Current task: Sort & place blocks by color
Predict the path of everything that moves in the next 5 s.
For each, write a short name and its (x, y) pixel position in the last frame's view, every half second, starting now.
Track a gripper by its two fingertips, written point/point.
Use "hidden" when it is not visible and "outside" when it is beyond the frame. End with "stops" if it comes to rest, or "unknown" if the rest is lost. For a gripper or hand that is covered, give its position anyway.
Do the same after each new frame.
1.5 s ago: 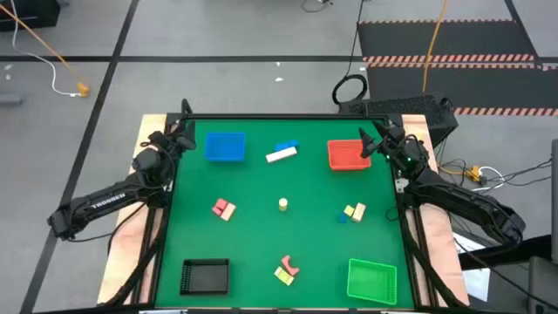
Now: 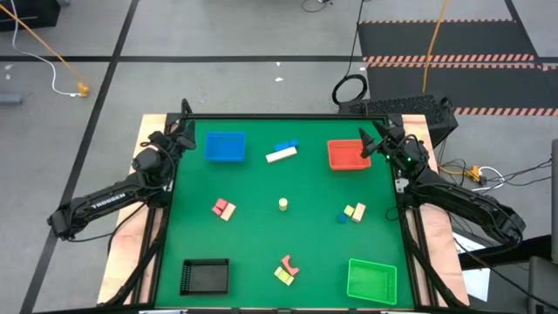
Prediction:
robot's right gripper: (358, 131)/(371, 125) (358, 131)/(371, 125) (358, 131)/(371, 125) (359, 129)/(372, 123) (362, 125)/(374, 119) (360, 127)/(368, 119) (357, 123)/(366, 111) (347, 129)/(356, 117) (337, 154)/(340, 139) (341, 148)/(343, 129) (338, 141)/(347, 132)

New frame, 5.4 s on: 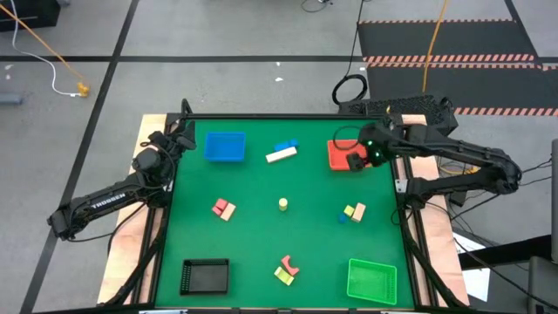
short wooden block: (358, 212) (358, 212) (358, 212) (360, 214) (361, 215) (357, 203) (350, 181) (344, 160) (342, 154) (343, 156) (344, 159)
yellow cube: (349, 210) (349, 210) (349, 210) (349, 210) (349, 210) (343, 207) (334, 203) (325, 198) stops
robot's right gripper: (351, 166)/(367, 162) (355, 195)/(374, 199) (351, 207)/(369, 214) (356, 208)/(367, 212) (358, 209)/(364, 211) (350, 203)/(355, 204) (326, 158)/(329, 157) (336, 142)/(340, 139) (336, 144)/(344, 139) stops

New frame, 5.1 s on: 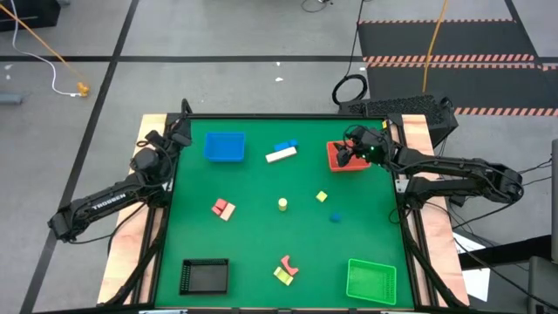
red cube: (221, 204) (221, 204) (221, 204) (221, 204) hidden (221, 204) (221, 204) hidden (235, 146) hidden hidden
robot's left gripper: (183, 120)/(191, 118) (199, 124)/(202, 130) (220, 142)/(223, 153) (217, 177)/(228, 187) (209, 197)/(224, 203) (214, 200)/(229, 206) (220, 202)/(226, 205) (227, 183)/(232, 186) (232, 143)/(238, 146) (223, 138)/(229, 140) (226, 142)/(234, 145)
robot's right gripper: (333, 142)/(344, 134) (333, 141)/(343, 133) (330, 132)/(340, 125) stops

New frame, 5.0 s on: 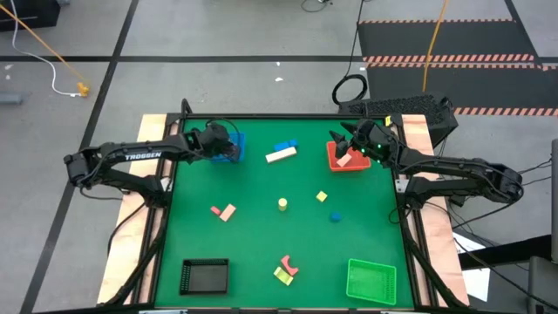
yellow cylinder: (282, 204) (282, 204) (282, 204) (282, 204) (282, 204) (282, 204) (284, 205) (292, 207) (301, 203) (305, 197) (308, 201)
robot's left gripper: (226, 142)/(234, 145) (223, 139)/(236, 143) (254, 143)/(264, 153) (274, 178)/(279, 194) (281, 189)/(286, 208) (282, 194)/(286, 211) (285, 202)/(288, 209) (294, 204)/(295, 210) (302, 198)/(303, 205) (306, 189)/(307, 196) (307, 196)/(308, 201)
robot's right gripper: (330, 130)/(340, 123) (330, 130)/(340, 123) (330, 130)/(340, 123) (330, 130)/(340, 123) (330, 130)/(340, 123) (330, 130)/(340, 123) (330, 130)/(340, 123) (330, 130)/(340, 123) (329, 129)/(338, 124) (317, 168)/(321, 160) (319, 211)/(318, 197)

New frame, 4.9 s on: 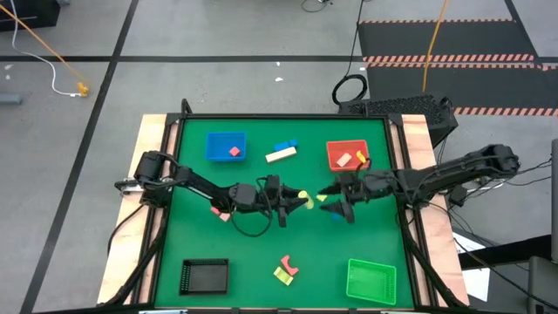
yellow cylinder: (306, 200) (316, 204) (319, 202) (328, 208) (348, 238) (366, 263) (365, 270) stops
robot's left gripper: (306, 194)/(308, 199) (317, 200)/(318, 206) (320, 200)/(322, 207) (315, 201)/(319, 214) (307, 192)/(312, 202) (300, 182)/(306, 190) (300, 181)/(303, 192) (279, 145)/(287, 152) (264, 146)/(273, 151) (275, 149)/(283, 156) (275, 142)/(281, 151)
robot's right gripper: (319, 207)/(318, 194) (313, 212)/(312, 198) (311, 209)/(311, 204) (320, 210)/(320, 206) (343, 245)/(344, 243) (370, 279)/(373, 278) (369, 286)/(377, 281) (364, 284)/(367, 278) (357, 278)/(358, 270) stops

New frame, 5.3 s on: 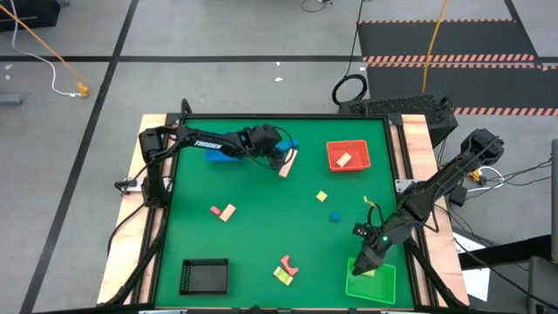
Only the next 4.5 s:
robot's left gripper: (275, 143)/(281, 151) (277, 146)/(282, 154) (277, 146)/(279, 149) (279, 144)/(281, 150) (276, 138)/(281, 147) (273, 135)/(276, 144) (275, 144)/(276, 153) (274, 132)/(275, 141) (275, 134)/(276, 142) (277, 138)/(276, 145)
robot's right gripper: (353, 274)/(355, 267) (352, 272)/(353, 265) (352, 272)/(353, 265) (352, 273)/(353, 264) (351, 272)/(352, 263) (348, 268)/(349, 260) (348, 268)/(349, 260) (348, 267)/(348, 258) (343, 261)/(345, 253) (345, 263)/(345, 254)

